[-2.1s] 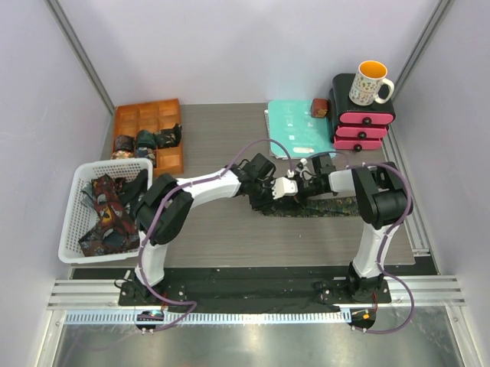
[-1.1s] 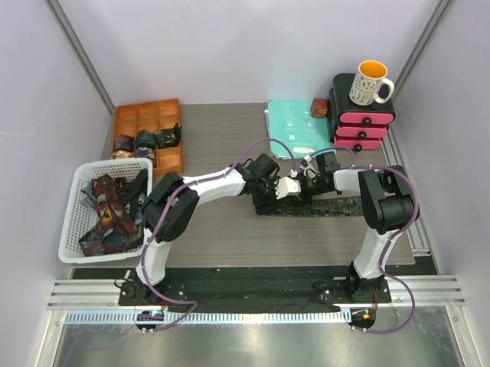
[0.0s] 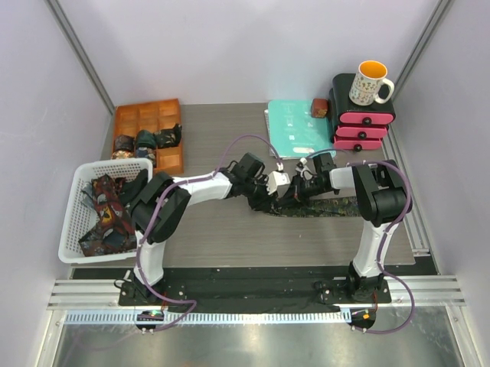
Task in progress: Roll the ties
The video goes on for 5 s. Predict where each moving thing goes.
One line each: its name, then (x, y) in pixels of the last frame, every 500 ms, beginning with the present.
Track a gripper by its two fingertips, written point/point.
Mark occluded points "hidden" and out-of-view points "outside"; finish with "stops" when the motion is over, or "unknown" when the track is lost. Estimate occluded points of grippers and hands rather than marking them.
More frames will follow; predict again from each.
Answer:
robot's left gripper: (269, 203)/(271, 210) (268, 203)/(269, 209) (269, 202)/(271, 209) (252, 197)/(258, 213) (268, 197)/(272, 215) (267, 204)/(269, 212) (268, 203)/(270, 212) (263, 199)/(268, 215) (252, 179)/(263, 200) (267, 193)/(273, 215) (270, 201)/(272, 211)
robot's right gripper: (278, 207)/(278, 207) (285, 198)/(290, 204) (279, 203)/(279, 203) (284, 207)/(284, 207) (280, 208)/(280, 208) (271, 207)/(273, 208) (274, 199)/(281, 206) (275, 205)/(275, 206) stops

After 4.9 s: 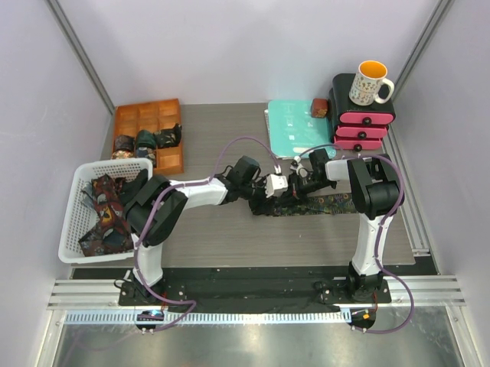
robot's right gripper: (277, 207)/(277, 207) (281, 195)/(286, 201) (273, 198)/(278, 203) (283, 202)/(283, 202) (285, 204)/(285, 204) (277, 206)/(277, 206) (275, 202)/(278, 205) (282, 196)/(285, 200) (281, 201)/(281, 202) (288, 205)/(289, 205) (284, 209)/(284, 209)

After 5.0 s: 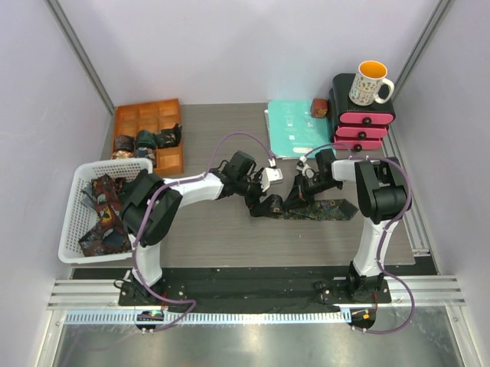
dark green patterned tie: (312, 209) (310, 210) (308, 211) (310, 212) (310, 212) (310, 212) (309, 218) (305, 215) (302, 209) stops
robot's left gripper: (266, 197)/(271, 215) (273, 205)/(274, 216) (274, 204)/(276, 214) (275, 205)/(277, 215) (275, 205)/(277, 214) (276, 205)/(277, 214) (267, 199)/(272, 216) (266, 199)/(269, 219) (269, 197)/(269, 217) (267, 196)/(268, 218) (268, 191)/(269, 214)
robot's right gripper: (284, 209)/(284, 209) (277, 210)/(277, 210) (274, 208)/(275, 208) (282, 204)/(285, 206) (283, 198)/(288, 203) (283, 203)/(283, 204) (289, 211)/(289, 211) (286, 211)/(286, 211) (276, 206)/(276, 206) stops

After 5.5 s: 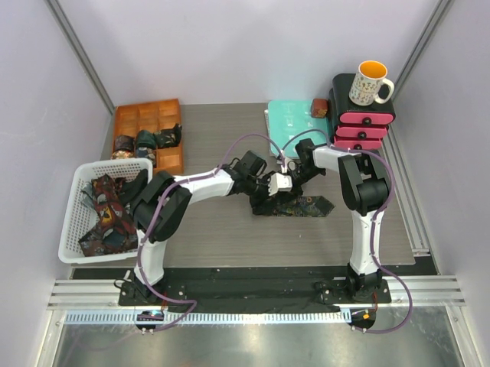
robot's left gripper: (270, 197)/(272, 214) (263, 200)/(266, 214) (272, 198)/(275, 210) (274, 200)/(277, 210) (273, 202)/(277, 212) (278, 203)/(281, 213) (280, 203)/(283, 213) (281, 202)/(284, 213) (281, 202)/(284, 212) (269, 200)/(274, 218) (265, 200)/(270, 221)
robot's right gripper: (275, 206)/(275, 206) (274, 206)/(274, 206) (273, 205)/(274, 206) (273, 205)/(273, 205) (274, 202)/(277, 204) (284, 197)/(289, 200) (287, 187)/(291, 191) (287, 199)/(290, 201) (290, 201)/(290, 201) (297, 206)/(297, 206) (295, 207)/(295, 207)

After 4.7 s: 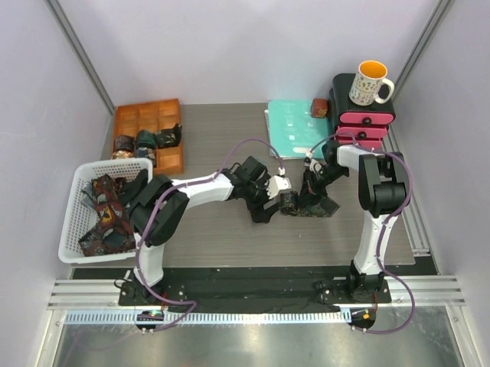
dark green patterned tie: (308, 205) (299, 207) (298, 209) (295, 210) (297, 211) (298, 211) (297, 211) (293, 209) (290, 209) (285, 211) (285, 212)
robot's left gripper: (263, 202)/(269, 221) (271, 196)/(275, 217) (274, 202)/(276, 217) (275, 203)/(276, 215) (279, 207)/(281, 218) (280, 207)/(281, 219) (276, 204)/(279, 220) (257, 173)/(269, 196) (259, 198)/(265, 223) (268, 197)/(269, 223) (274, 197)/(273, 222)
robot's right gripper: (298, 207)/(298, 207) (289, 209)/(290, 209) (283, 210)/(283, 210) (276, 210)/(276, 210) (288, 203)/(293, 207) (286, 200)/(292, 205) (288, 209)/(288, 209) (290, 211)/(291, 211) (285, 213)/(285, 213) (280, 214)/(281, 214) (280, 214)/(280, 214)

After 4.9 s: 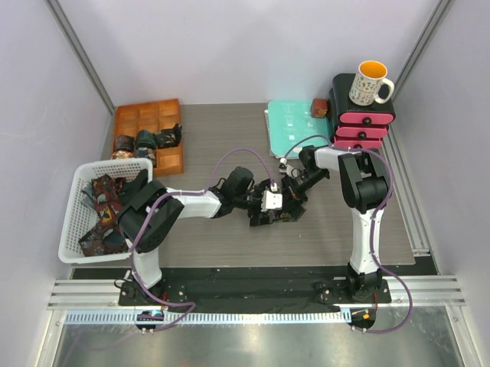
robot's left gripper: (274, 197)/(273, 222) (272, 206)/(271, 219) (270, 208)/(271, 219) (270, 208)/(271, 219) (269, 205)/(272, 222) (271, 198)/(275, 219) (275, 207)/(276, 217) (275, 206)/(277, 217) (277, 206)/(279, 216) (278, 206)/(279, 216) (274, 201)/(278, 222)
robot's right gripper: (280, 214)/(280, 214) (279, 214)/(279, 215) (290, 201)/(295, 204) (280, 204)/(287, 207) (282, 207)/(282, 207) (286, 210)/(286, 211) (284, 210)/(284, 210) (296, 198)/(308, 205) (287, 205)/(301, 216) (285, 208)/(291, 212) (287, 208)/(287, 208)

